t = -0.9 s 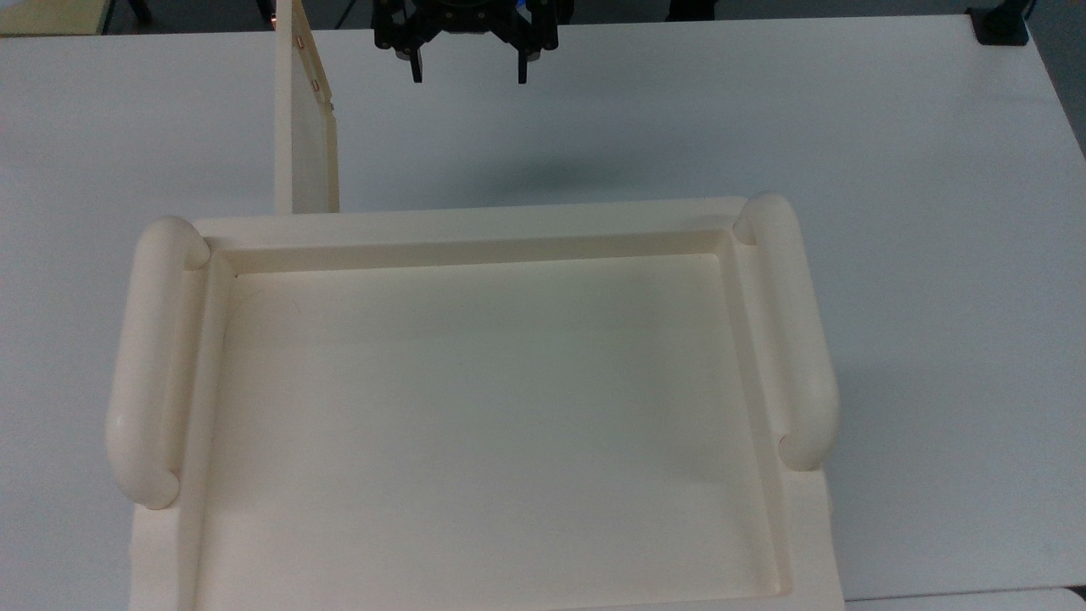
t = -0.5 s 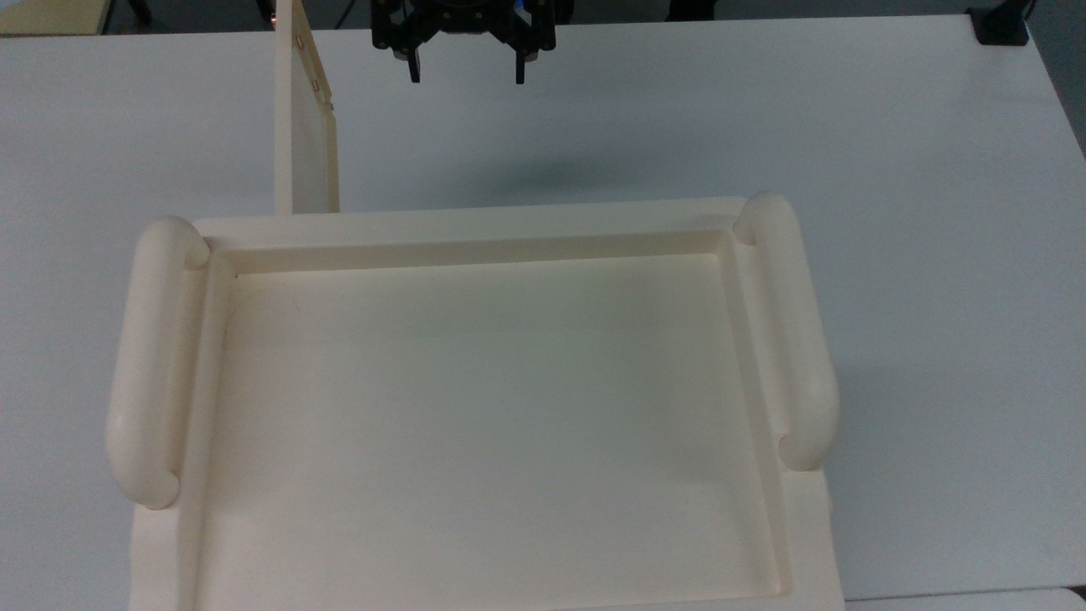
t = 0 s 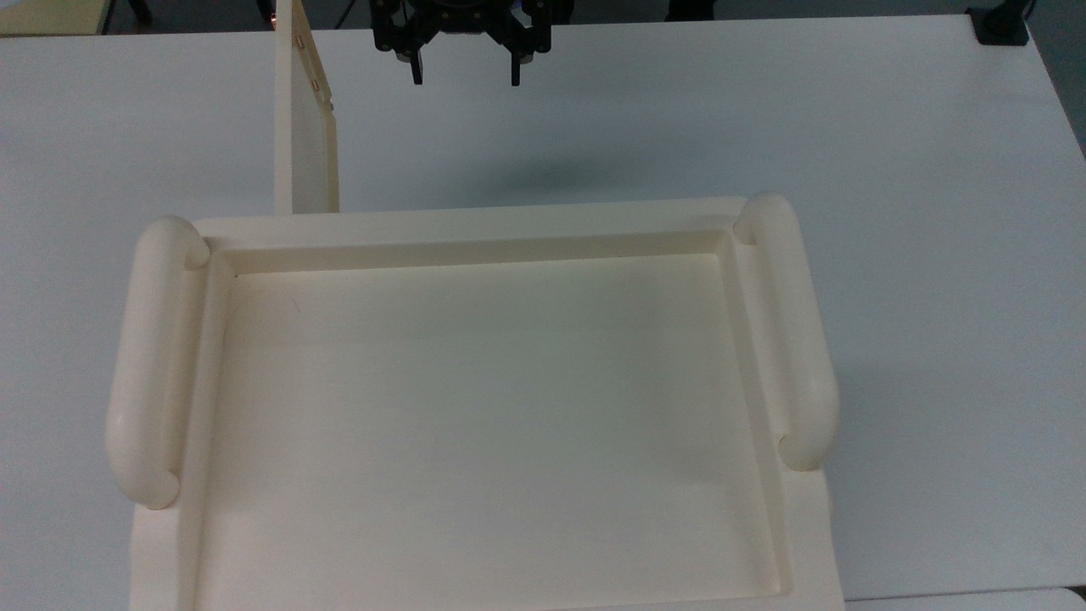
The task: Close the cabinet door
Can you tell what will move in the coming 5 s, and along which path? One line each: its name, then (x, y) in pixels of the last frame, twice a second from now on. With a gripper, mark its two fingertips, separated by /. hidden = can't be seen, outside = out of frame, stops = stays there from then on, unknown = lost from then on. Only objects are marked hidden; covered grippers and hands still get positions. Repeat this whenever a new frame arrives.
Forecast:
cream cabinet door: (305, 143) (305, 143) (305, 143) (305, 143) (305, 143) (305, 143) (418, 170) hidden hidden hidden hidden
gripper: (422, 76)/(512, 76) (461, 84)/(475, 84) (461, 45)/(462, 45) outside outside (209, 9)/(210, 10) (374, 61)/(375, 61) (405, 71)/(407, 71) (410, 95)/(411, 95) (370, 94)/(372, 95) (349, 73)/(395, 77)

